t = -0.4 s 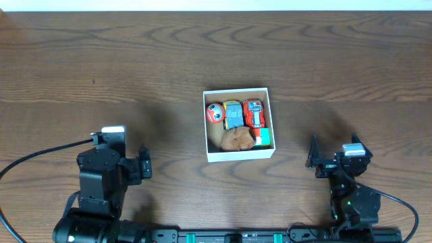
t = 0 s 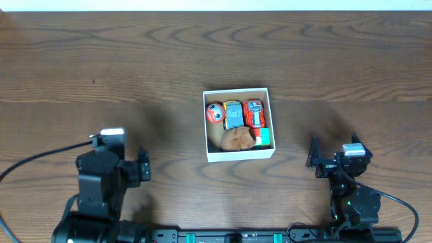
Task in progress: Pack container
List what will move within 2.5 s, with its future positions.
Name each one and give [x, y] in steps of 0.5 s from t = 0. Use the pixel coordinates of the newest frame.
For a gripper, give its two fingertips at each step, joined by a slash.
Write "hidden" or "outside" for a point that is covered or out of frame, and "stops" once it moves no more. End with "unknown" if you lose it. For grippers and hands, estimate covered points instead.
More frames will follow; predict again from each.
robot's left gripper: [100, 150]/[140, 148] [99, 152]/[137, 145] [102, 141]/[138, 134] stops

